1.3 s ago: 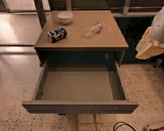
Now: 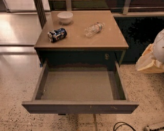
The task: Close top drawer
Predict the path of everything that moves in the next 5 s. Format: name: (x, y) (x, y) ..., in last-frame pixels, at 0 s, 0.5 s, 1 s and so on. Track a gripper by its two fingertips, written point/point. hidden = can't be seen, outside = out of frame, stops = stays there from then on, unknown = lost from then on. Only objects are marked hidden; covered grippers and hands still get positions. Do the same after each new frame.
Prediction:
robot gripper: (136, 65)/(137, 70) (132, 80)/(133, 85) (129, 87)/(130, 92) (131, 83)/(132, 88) (135, 74)/(136, 78) (136, 75)/(137, 79) (135, 83)/(136, 87) (132, 91)/(133, 95) (130, 98)/(131, 102) (123, 108)/(124, 112) (118, 114)/(119, 118)

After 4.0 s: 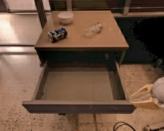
gray top drawer: (80, 82) (80, 82) (80, 82) (80, 82) (80, 82) (80, 82) (80, 82) (81, 81) (81, 80) (81, 79) (81, 74)
robot gripper: (130, 98)/(131, 102) (123, 108)/(124, 112) (118, 114)/(119, 118) (114, 117)/(114, 121) (112, 118)/(112, 123) (107, 115)/(107, 119) (104, 112)/(104, 115) (102, 108)/(103, 111) (101, 106)/(102, 108) (101, 105)/(101, 107) (100, 101)/(100, 103)

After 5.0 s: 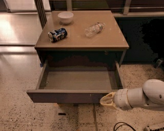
gray top drawer: (81, 74) (81, 73) (81, 72) (81, 70) (81, 63) (81, 63) (81, 62) (81, 60) (81, 55) stops
robot gripper: (100, 101)/(100, 103) (99, 99)/(99, 101) (98, 97)/(98, 99) (97, 94)/(97, 96) (97, 83)/(97, 85) (96, 82)/(96, 84) (94, 81)/(94, 82) (92, 77)/(93, 79) (92, 70)/(92, 72) stops

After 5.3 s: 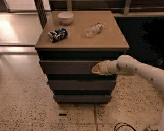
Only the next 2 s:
robot gripper: (92, 70)/(92, 71) (92, 69)/(92, 70) (92, 68)/(92, 70) (97, 67)/(98, 69) (108, 66)/(109, 67)

